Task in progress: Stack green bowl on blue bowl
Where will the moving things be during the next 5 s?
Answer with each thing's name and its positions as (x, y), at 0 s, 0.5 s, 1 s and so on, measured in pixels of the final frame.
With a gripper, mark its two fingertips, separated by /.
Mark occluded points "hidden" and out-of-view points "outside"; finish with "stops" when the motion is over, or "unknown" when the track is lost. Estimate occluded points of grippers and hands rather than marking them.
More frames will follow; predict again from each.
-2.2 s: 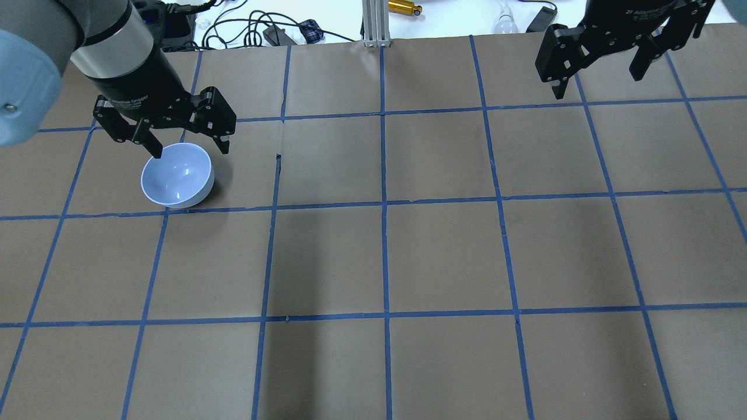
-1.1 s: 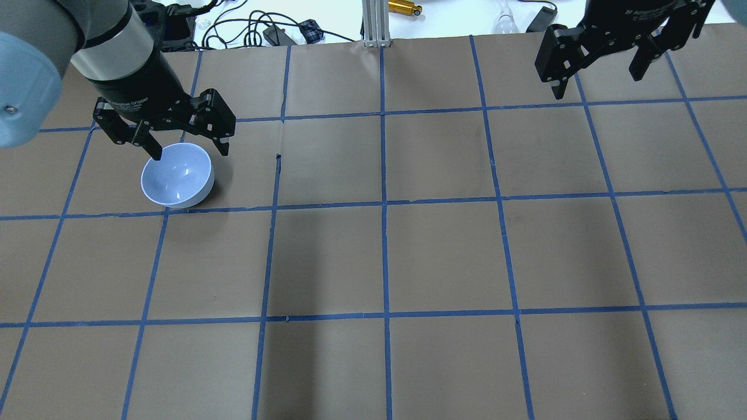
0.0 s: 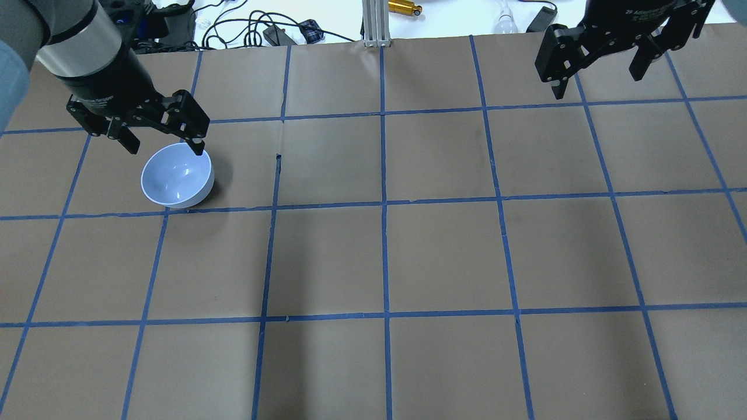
robot's left gripper: (140, 150)/(200, 151) (101, 145)/(155, 155) (48, 145)/(93, 166) outside/(21, 186) outside outside outside outside outside outside outside

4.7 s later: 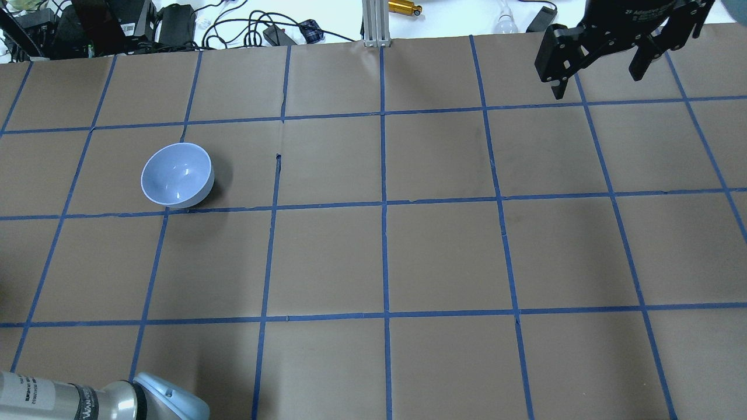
green bowl: hidden hidden hidden hidden hidden hidden hidden hidden (0, 187) (14, 150) (77, 129)
robot's left gripper: outside outside outside outside outside outside outside outside outside (3, 187)/(3, 189) (92, 157)/(93, 159)

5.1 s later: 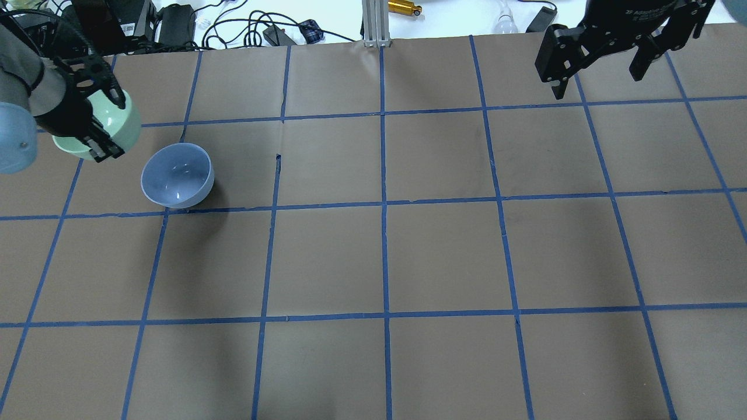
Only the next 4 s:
green bowl: (99, 125) (150, 147) (161, 160) (171, 170) stops
robot's left gripper: (121, 155)/(122, 157) (175, 175)/(177, 176) (180, 184)/(182, 186) (183, 184)/(190, 192) (189, 165)/(214, 189) (183, 160)/(221, 176) (171, 150)/(222, 154) (169, 159)/(227, 159) (162, 166)/(221, 166)

